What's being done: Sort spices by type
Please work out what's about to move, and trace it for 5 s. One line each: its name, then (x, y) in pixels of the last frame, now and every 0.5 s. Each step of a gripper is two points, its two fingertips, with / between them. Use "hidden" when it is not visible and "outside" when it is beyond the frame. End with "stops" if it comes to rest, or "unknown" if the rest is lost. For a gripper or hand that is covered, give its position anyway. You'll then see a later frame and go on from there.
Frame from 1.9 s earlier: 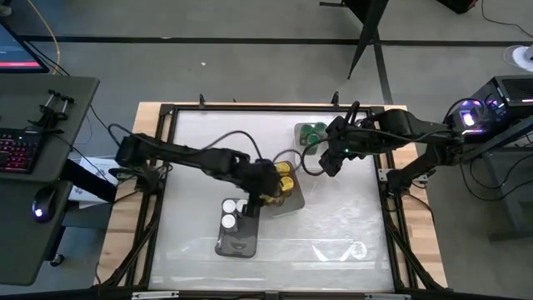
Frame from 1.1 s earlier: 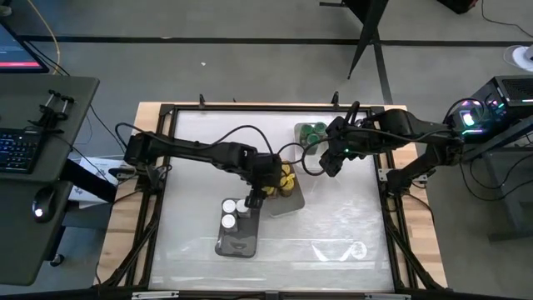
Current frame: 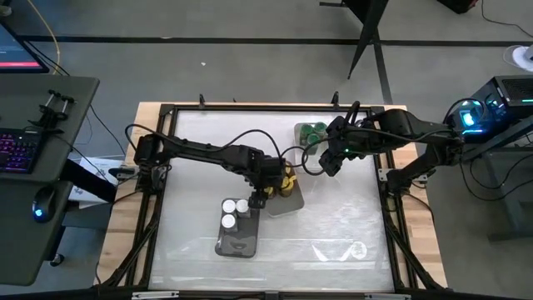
white-capped spice jar: hidden hidden hidden hidden (340, 147) (340, 147) (340, 147) (340, 147) (356, 142) hidden hidden
robot's left gripper: (268, 182)/(266, 195) (268, 176)/(267, 193) (260, 183)/(257, 200) (247, 203)/(243, 221) (220, 193)/(223, 208) (219, 184)/(224, 197) (219, 184)/(225, 196) (219, 183)/(225, 197) (208, 183)/(214, 198) (205, 178)/(212, 193) (206, 174)/(213, 190)
robot's right gripper: (322, 157)/(335, 144) (322, 157)/(335, 144) (322, 156)/(335, 144) (325, 156)/(338, 145) (333, 140)/(348, 135) (336, 139)/(349, 133) (335, 146)/(347, 138) (339, 148)/(349, 142) (355, 145)/(364, 139) (316, 165)/(323, 162) (270, 225)/(275, 218)

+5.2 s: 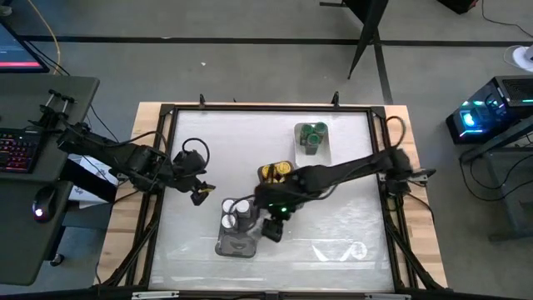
robot's left gripper: (206, 173)/(215, 187) (209, 172)/(218, 185) (210, 172)/(219, 186) (210, 172)/(218, 187) (205, 188)/(212, 203) (196, 222)/(203, 238) (202, 240)/(212, 253) (206, 240)/(216, 253) (212, 235)/(221, 248) stops
robot's right gripper: (266, 232)/(270, 223) (257, 227)/(261, 217) (256, 221)/(260, 209) (256, 224)/(260, 210) (264, 225)/(265, 212) (257, 211)/(257, 210) (260, 208)/(260, 208) (259, 211)/(259, 211) (258, 218)/(258, 218) (255, 223)/(255, 223) (255, 217)/(255, 217)

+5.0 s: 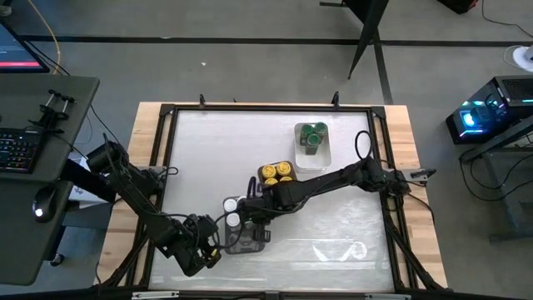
robot's left gripper: (213, 233)/(222, 247) (213, 233)/(223, 247) (214, 231)/(224, 245) (216, 229)/(225, 244) (216, 229)/(225, 244) (216, 229)/(225, 244) (213, 232)/(222, 247) (206, 218)/(214, 233) (210, 212)/(216, 227) (202, 154)/(206, 168) (205, 167)/(205, 167)
robot's right gripper: (255, 217)/(255, 217) (256, 216)/(256, 216) (254, 225)/(254, 225) (254, 226)/(254, 226) (255, 221)/(255, 221) (252, 220)/(252, 220) (257, 216)/(257, 216) (274, 182)/(274, 182) (316, 187)/(316, 187) stops

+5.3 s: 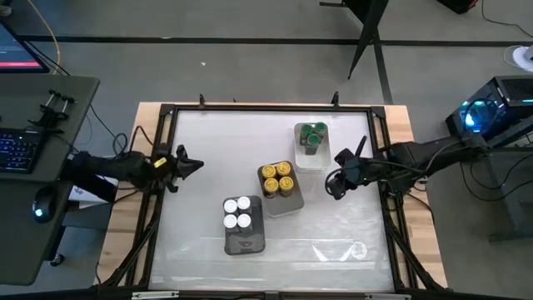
robot's right gripper: (327, 185)/(327, 185) (338, 180)/(338, 180) (334, 175)/(334, 175) (335, 161)/(335, 161) (331, 169)/(331, 169) (329, 176)/(329, 176) (331, 174)/(331, 174) (337, 168)/(337, 168) stops

